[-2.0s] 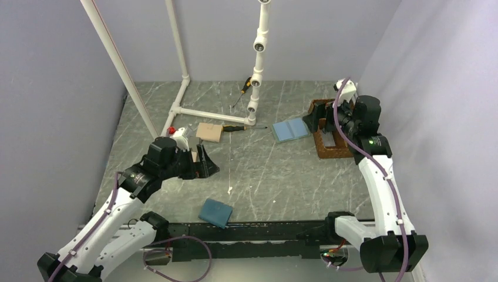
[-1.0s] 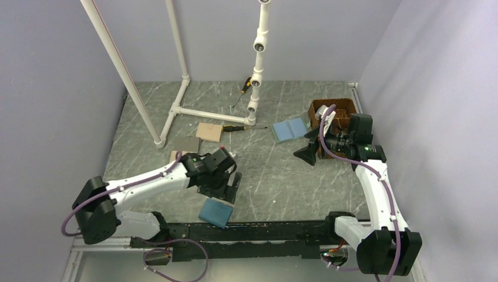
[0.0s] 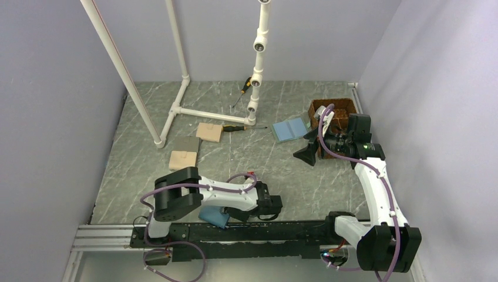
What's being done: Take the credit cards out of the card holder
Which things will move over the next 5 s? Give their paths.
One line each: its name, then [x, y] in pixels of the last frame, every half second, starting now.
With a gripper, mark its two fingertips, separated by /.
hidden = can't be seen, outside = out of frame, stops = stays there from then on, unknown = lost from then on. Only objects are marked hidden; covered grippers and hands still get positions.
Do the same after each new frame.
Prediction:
blue card holder: [215, 214] [214, 207] [240, 181] [248, 171] [245, 177] [245, 181] stops
robot's left gripper: [221, 210]/[232, 214] [226, 205]/[226, 205] [246, 180]/[246, 180] [246, 161]/[246, 161] [229, 176]/[229, 176] [213, 179]/[232, 178] [218, 168]/[238, 173] [220, 173]/[239, 178] [225, 172]/[243, 178] [239, 177]/[247, 181] [242, 176]/[247, 178]
robot's right gripper: [294, 153]/[304, 137] [294, 154]/[304, 137] [293, 155]/[303, 139] [290, 158]/[298, 143] [287, 160]/[295, 144] [285, 162]/[293, 146] [287, 166]/[294, 149] stops

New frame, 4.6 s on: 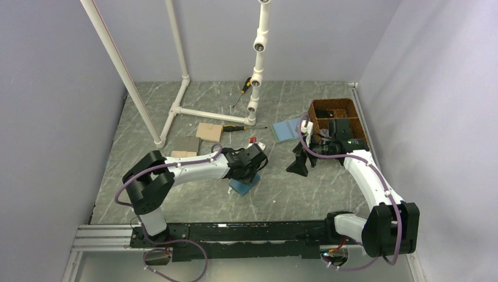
robot's left gripper: [240, 176]/[248, 180] [242, 176]/[247, 179] [241, 177]/[245, 178] [243, 177]/[243, 177] [237, 179]/[237, 179] [242, 173]/[242, 173] [245, 170]/[245, 170] [245, 170]/[245, 170] [244, 170]/[244, 170] [244, 168]/[244, 168] [235, 170]/[235, 170]
robot's right gripper: [287, 169]/[293, 151] [287, 169]/[293, 151] [287, 169]/[293, 151] [287, 169]/[293, 152] [284, 172]/[288, 154] [273, 182]/[275, 164] [263, 177]/[267, 168] [259, 180]/[263, 174] [257, 180]/[262, 174] [256, 178]/[262, 174] [257, 175]/[265, 170]

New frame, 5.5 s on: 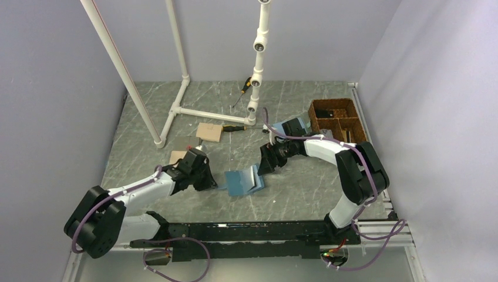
robot's left gripper: [216, 185]/[216, 185] [216, 184]/[216, 184] [231, 169]/[231, 169] [240, 166]/[240, 166] [236, 172]/[236, 172] [227, 183]/[227, 183] [221, 185]/[225, 184] [210, 175]/[220, 173] [230, 181]/[232, 181] stops
robot's right gripper: [258, 173]/[266, 168] [259, 175]/[263, 167] [258, 178]/[261, 169] [258, 177]/[260, 169] [257, 176]/[258, 173] [254, 182]/[256, 178] [239, 181]/[240, 180] [233, 182]/[234, 181] [235, 179]/[236, 178] [245, 174]/[245, 172] [251, 180]/[251, 178]

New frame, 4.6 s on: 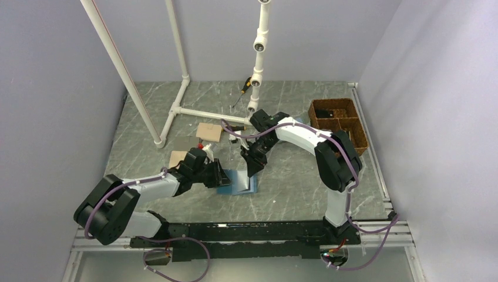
robot's left gripper: [229, 183]/[232, 182] [230, 181]/[232, 180] [229, 183]/[232, 182] [229, 184]/[234, 182] [226, 185]/[238, 181] [223, 184]/[228, 183] [210, 177]/[217, 175] [229, 178]/[232, 177] [231, 183]/[235, 181] stops
robot's right gripper: [248, 176]/[248, 174] [251, 182]/[251, 180] [253, 185]/[253, 183] [248, 185]/[248, 183] [240, 179]/[240, 178] [238, 178]/[239, 177] [238, 179]/[239, 178] [238, 180]/[239, 179] [239, 180]/[240, 179] [241, 179]/[242, 177] [245, 177]/[246, 176]

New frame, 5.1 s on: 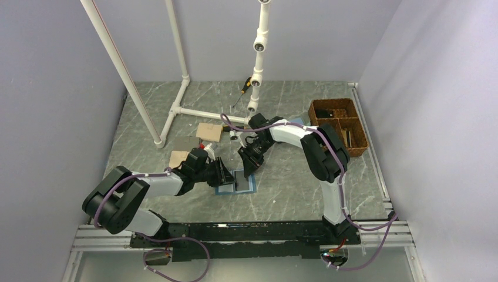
robot's right gripper: [245, 177]/[246, 175] [246, 176]/[248, 174] [244, 177]/[245, 176] [243, 179]/[244, 178] [241, 180]/[243, 178] [246, 170]/[248, 164] [248, 168]/[248, 161] [245, 180]/[244, 173] [245, 178]/[245, 177] stops

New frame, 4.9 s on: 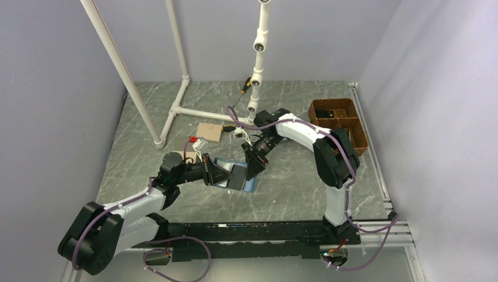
black credit card: [237, 177] [236, 177] [236, 178] [236, 178] [235, 178] [233, 178] [228, 178] [227, 178] [227, 178] [229, 178] [241, 178]
robot's left gripper: [233, 175]/[233, 175] [232, 175]/[232, 175] [231, 176]/[231, 176] [231, 176]/[231, 176] [230, 175]/[230, 175] [228, 175]/[228, 175] [224, 176]/[224, 176] [219, 176]/[219, 176] [221, 176]/[221, 176] [223, 176]/[223, 176] [236, 174]/[236, 174]
robot's right gripper: [246, 180]/[245, 177] [246, 180]/[246, 179] [246, 180]/[246, 180] [246, 180]/[246, 180] [246, 180]/[245, 179] [245, 180]/[245, 180] [247, 181]/[247, 181] [251, 180]/[251, 180] [254, 181]/[256, 176] [262, 173]/[263, 163] [257, 172]/[256, 160]

